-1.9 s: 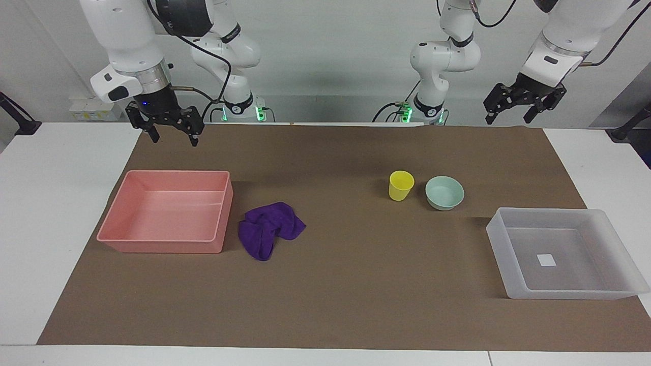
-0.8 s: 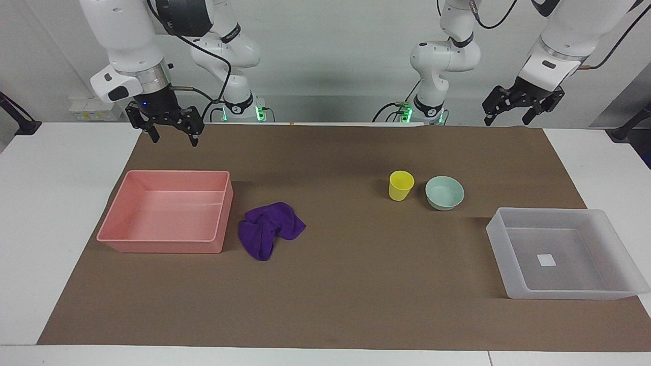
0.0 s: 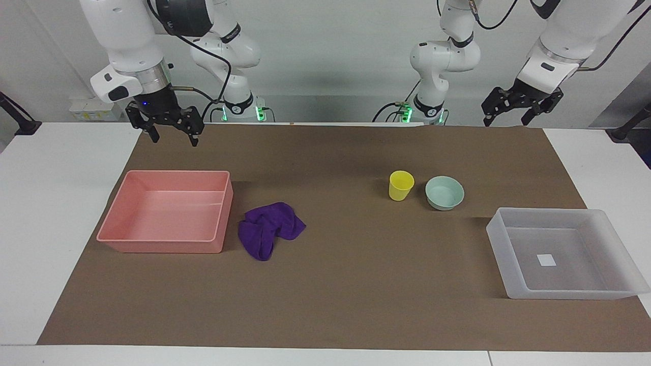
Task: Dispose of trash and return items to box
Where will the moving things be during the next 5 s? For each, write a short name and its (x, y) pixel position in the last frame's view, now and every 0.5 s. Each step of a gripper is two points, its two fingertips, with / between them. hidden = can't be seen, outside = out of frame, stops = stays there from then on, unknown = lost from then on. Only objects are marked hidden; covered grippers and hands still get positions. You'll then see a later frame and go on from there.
pale green bowl: (445, 193) (445, 193) (445, 193) (445, 193) (447, 191) (459, 182) (517, 178) (551, 225) (552, 250) (545, 257) (545, 257)
robot's left gripper: (489, 123)/(524, 122) (487, 126)/(521, 124) (467, 147)/(498, 145) (447, 184)/(473, 182) (446, 189)/(461, 188) (469, 186)/(470, 185) (526, 169)/(526, 168) (575, 225)/(576, 224) (564, 245)/(565, 245) (565, 253)/(574, 248) (521, 207)/(551, 201)
robot's right gripper: (158, 140)/(194, 144) (158, 140)/(194, 144) (158, 140)/(194, 144) (155, 139)/(191, 143) (150, 140)/(186, 143) (159, 149)/(196, 152) (191, 178)/(226, 178) (231, 200)/(263, 198) (248, 209)/(277, 207) (257, 213)/(281, 209) (268, 213)/(271, 213)

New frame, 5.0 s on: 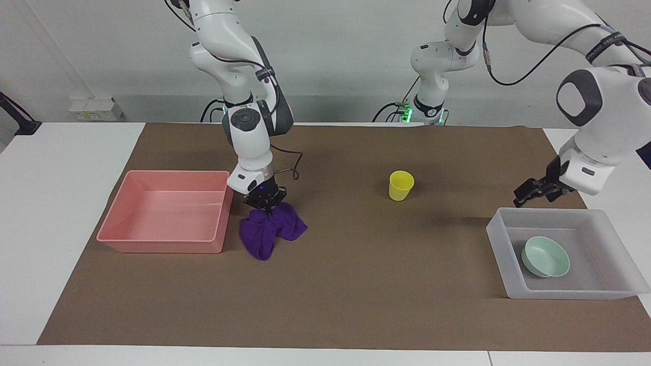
yellow cup: (401, 185) (401, 185) (401, 185) (402, 188) (449, 183) (524, 201) (559, 236) (547, 251) stops
purple cloth: (271, 229) (270, 228) (238, 209) (194, 205) (179, 204) (182, 212) stops
robot's left gripper: (518, 204)/(548, 198) (441, 172)/(471, 173) (406, 181)/(431, 184) (404, 191)/(409, 191) (453, 185)/(454, 184) (536, 192)/(537, 192) (573, 236)/(574, 236) (561, 248)/(562, 247) (565, 245)/(588, 239) (540, 185)/(572, 179) (507, 143)/(542, 139)
robot's right gripper: (268, 213)/(270, 213) (266, 211)/(267, 210) (233, 187)/(234, 187) (178, 184)/(179, 184) (162, 184)/(163, 184) (146, 177)/(171, 181) (130, 151)/(165, 157) (130, 147)/(165, 152) (131, 146)/(166, 151) (133, 146)/(168, 152) (138, 147)/(173, 152)

